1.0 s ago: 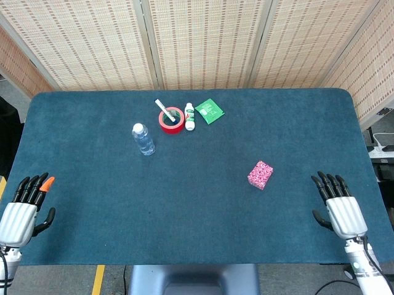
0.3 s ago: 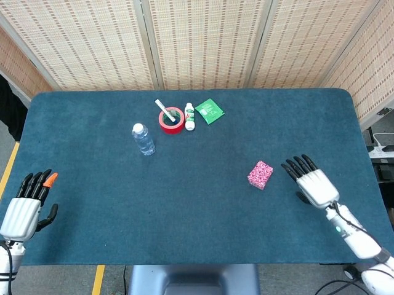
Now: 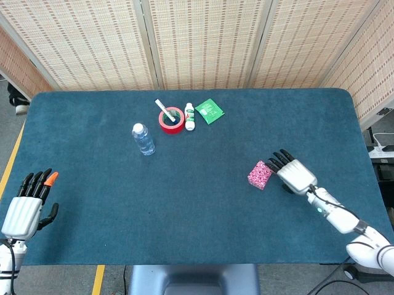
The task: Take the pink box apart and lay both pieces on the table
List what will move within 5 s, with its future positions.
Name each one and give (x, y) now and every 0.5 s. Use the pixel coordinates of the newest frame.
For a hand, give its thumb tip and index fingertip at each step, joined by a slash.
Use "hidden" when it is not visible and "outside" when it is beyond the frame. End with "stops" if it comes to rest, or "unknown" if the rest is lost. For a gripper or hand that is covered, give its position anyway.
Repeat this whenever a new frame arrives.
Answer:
pink patterned box, top piece: (260, 174) (260, 174) (260, 174) (260, 174) (260, 174) (259, 174) (256, 174) (237, 188) (231, 193) stops
right robot hand: (283, 186)/(266, 163) (268, 183)/(252, 167) (263, 182)/(249, 167) (263, 182)/(251, 168) (263, 182)/(250, 169) (262, 181)/(249, 169) (259, 182)/(245, 170) (240, 195)/(226, 183) (237, 196)/(221, 185) (246, 188)/(230, 171) (262, 183)/(246, 166)

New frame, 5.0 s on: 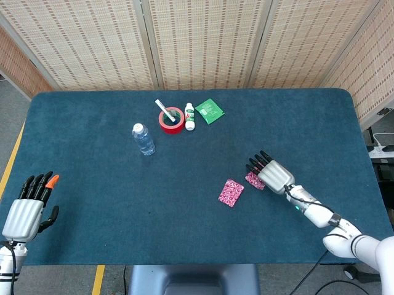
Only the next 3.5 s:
pink patterned box, second piece: (258, 175) (257, 175) (258, 175) (258, 175) (255, 176) (250, 197) (255, 210) (257, 210)
right robot hand: (262, 183)/(246, 166) (260, 182)/(247, 170) (261, 182)/(249, 171) (261, 182)/(248, 171) (258, 183)/(245, 171) (254, 203)/(240, 191) (258, 216)/(243, 204) (259, 215)/(242, 200)

